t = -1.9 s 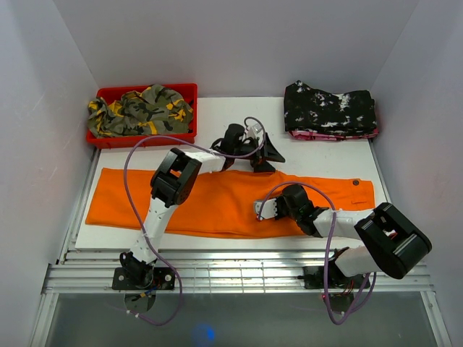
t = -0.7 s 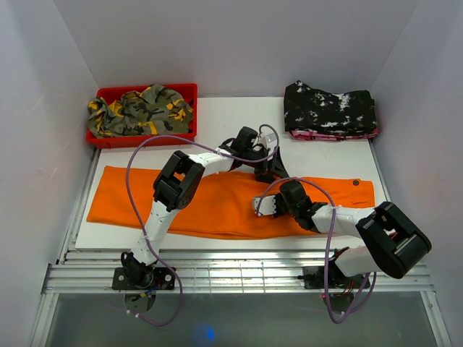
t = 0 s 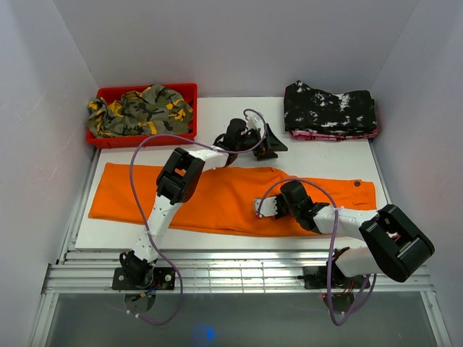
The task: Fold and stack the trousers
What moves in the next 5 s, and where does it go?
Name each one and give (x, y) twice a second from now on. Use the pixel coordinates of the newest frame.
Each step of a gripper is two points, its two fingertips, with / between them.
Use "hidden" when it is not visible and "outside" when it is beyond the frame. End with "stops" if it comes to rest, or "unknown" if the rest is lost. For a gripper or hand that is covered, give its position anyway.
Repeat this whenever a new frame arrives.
orange trousers: (227, 200) (229, 200) (230, 200) (237, 198) (244, 195) (246, 194) (240, 194) (224, 192) (241, 193) (249, 194) (255, 195)
robot's left gripper: (277, 156)/(286, 149) (223, 122)/(236, 120) (165, 167)/(175, 167) (137, 188)/(154, 184) (98, 188)/(118, 182) (107, 196)/(121, 192) (117, 191)/(117, 191) (90, 167)/(90, 167) (192, 162)/(192, 162) (225, 176)/(225, 176) (243, 183)/(243, 183)
robot's right gripper: (283, 197)/(283, 197) (285, 180)/(288, 169) (287, 187)/(287, 187) (296, 185)/(297, 184) (303, 186)/(308, 179) (321, 185)/(327, 178) (323, 185)/(329, 179) (330, 182)/(336, 177) (346, 188)/(353, 185) (351, 195)/(358, 192) (349, 198)/(357, 195)

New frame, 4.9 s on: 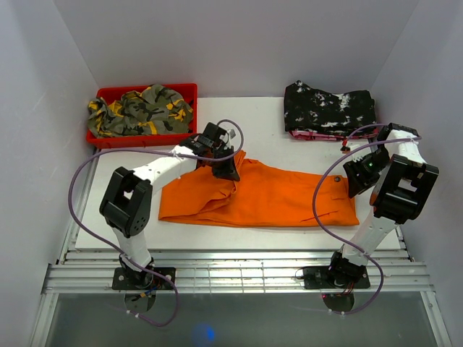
orange trousers: (254, 194) (257, 195) (255, 194) (253, 193) (249, 193) (248, 193) (247, 193) (246, 194) (247, 192) (252, 191) (217, 187)
robot's left gripper: (239, 180)/(239, 180) (245, 191)/(249, 191) (199, 157)/(217, 155) (149, 191)/(165, 186) (148, 193)/(164, 189) (148, 193)/(164, 189) (147, 193)/(164, 188) (148, 193)/(164, 188) (161, 197)/(169, 191) (169, 191)/(169, 191) (132, 162)/(132, 162)
robot's right gripper: (350, 197)/(357, 194) (347, 201)/(355, 198) (349, 199)/(358, 196) (308, 179)/(315, 178) (254, 200)/(264, 203) (244, 196)/(254, 201) (244, 201)/(244, 201) (244, 204)/(246, 204) (250, 199)/(261, 200) (311, 175)/(327, 174) (333, 179)/(348, 182)

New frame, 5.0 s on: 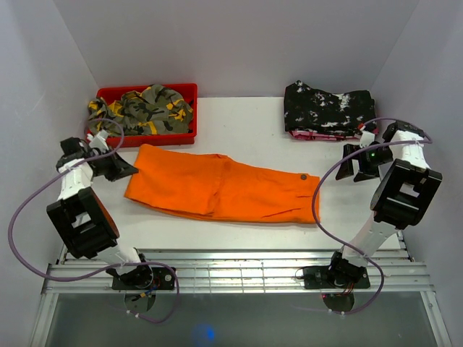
orange trousers: (217, 187) (216, 184) (223, 185) (236, 188) (238, 186) (240, 185) (240, 185) stops
robot's left gripper: (138, 170)/(138, 170) (159, 149)/(159, 149) (220, 156)/(220, 156) (261, 182)/(261, 182) (273, 191)/(273, 191) (283, 185)/(283, 185) (286, 192)/(286, 192) (281, 190)/(295, 188) (237, 149)/(249, 148) (212, 199)/(219, 194) (208, 180)/(215, 178)
robot's right gripper: (336, 178)/(352, 180) (305, 182)/(314, 188) (284, 196)/(285, 196) (282, 196)/(282, 196) (282, 199)/(282, 199) (281, 200)/(281, 200) (281, 200)/(281, 200) (286, 198)/(289, 201) (293, 170)/(298, 170) (278, 218)/(279, 217) (288, 203)/(292, 197)

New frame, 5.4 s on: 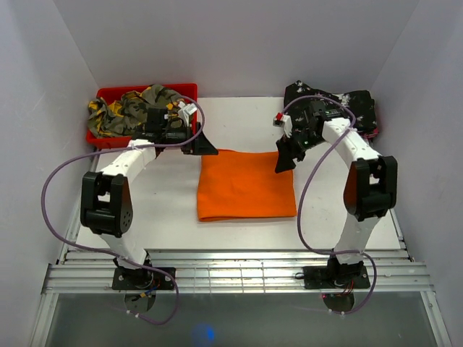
robot's left gripper: (210, 152)/(218, 152) (204, 162)/(216, 163) (206, 128)/(220, 147) (227, 151)/(239, 169) (251, 190)/(256, 213) (268, 195)/(274, 217) (259, 198)/(263, 211) (263, 204)/(263, 205) (264, 203)/(265, 204) (267, 204)/(268, 205) (271, 202)/(272, 203)
robot's right gripper: (275, 171)/(281, 163) (277, 168)/(287, 162) (298, 177)/(313, 175) (286, 189)/(296, 193) (285, 186)/(285, 186) (280, 188)/(280, 188) (281, 186)/(281, 186) (279, 178)/(289, 190) (287, 193)/(298, 206) (285, 192)/(293, 207) (280, 191)/(285, 206)

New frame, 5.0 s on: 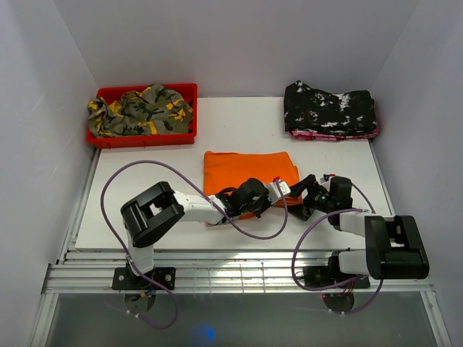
orange trousers: (250, 184) (251, 184) (250, 182) (247, 176) (245, 152) (247, 128) (265, 100) (280, 95) (299, 100) (309, 117) (313, 128)
robot's left gripper: (271, 202)/(272, 204) (274, 199)/(274, 201) (273, 199)/(274, 201) (253, 172)/(265, 185) (211, 155)/(228, 170) (204, 154)/(221, 169) (202, 154)/(219, 170) (201, 156)/(217, 172) (202, 159)/(218, 175) stops
robot's right gripper: (280, 191)/(286, 206) (281, 188)/(285, 203) (280, 188)/(282, 194) (274, 167)/(279, 169) (260, 145)/(266, 143) (261, 111)/(267, 109) (275, 79)/(281, 77) (287, 65)/(293, 65) (330, 60)/(334, 64) (346, 114)/(350, 118) (345, 129)/(349, 134)

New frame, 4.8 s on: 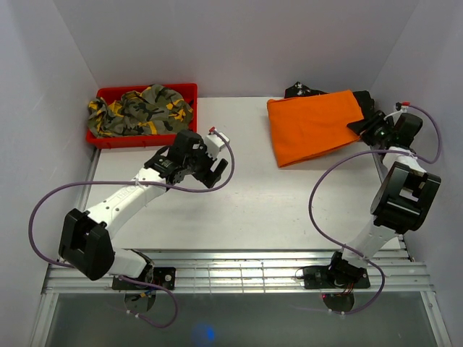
orange trousers: (314, 127) (312, 129) (307, 125) (300, 119) (304, 124) (305, 126) (299, 132) (283, 147) (277, 156) (271, 165) (268, 168)
black and white trousers: (329, 111) (329, 111) (329, 111) (329, 111) (329, 111) (329, 111) (323, 115) (305, 127) (298, 132) (290, 138) (287, 140)
robot's left gripper: (204, 162)/(220, 178) (206, 159)/(222, 175) (210, 160)/(226, 174) (225, 153)/(241, 164) (262, 164)/(271, 181) (280, 152)/(284, 169) (277, 163)/(277, 163) (238, 183)/(238, 187) (233, 161)/(241, 175) (217, 170)/(231, 170) (224, 190)/(233, 186)
robot's right gripper: (349, 125)/(353, 129) (345, 129)/(349, 133) (328, 109)/(332, 112) (320, 98)/(324, 100) (336, 116)/(340, 119) (335, 118)/(340, 120) (332, 122)/(337, 125) (305, 161)/(308, 164) (297, 165)/(301, 166) (297, 168)/(302, 168) (298, 172)/(303, 172)

